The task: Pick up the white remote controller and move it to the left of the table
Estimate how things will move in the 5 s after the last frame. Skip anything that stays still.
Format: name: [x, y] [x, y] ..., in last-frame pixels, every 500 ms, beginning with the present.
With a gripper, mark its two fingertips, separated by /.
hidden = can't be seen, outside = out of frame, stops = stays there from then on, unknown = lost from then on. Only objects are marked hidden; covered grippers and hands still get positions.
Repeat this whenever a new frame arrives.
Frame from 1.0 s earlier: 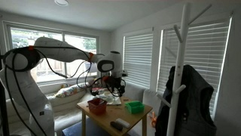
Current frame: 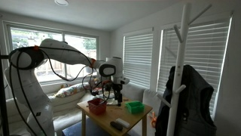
white remote controller: [123, 123] [123, 123] [123, 123] [123, 123] [123, 123] [123, 123] [123, 123] [123, 115] [123, 107] [123, 98] [124, 88]
gripper: [119, 106]/[117, 100] [115, 114]/[115, 107] [118, 115]/[119, 109] [119, 120]/[122, 114] [118, 122]/[121, 117] [119, 123]/[122, 117] [118, 124]/[121, 119] [120, 122]/[122, 119] [123, 105]/[123, 102] [122, 105]/[123, 102] [125, 91]/[123, 89]

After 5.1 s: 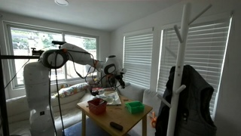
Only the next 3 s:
white remote controller: [125, 86] [122, 89] [123, 92] [124, 94] [123, 96] [122, 99] [122, 99]
gripper: [124, 88]/[122, 86] [123, 89]/[121, 87] [121, 95]/[118, 93] [124, 96]/[121, 94] [122, 97]/[119, 96] [122, 99]/[119, 98] [123, 99]/[119, 97]

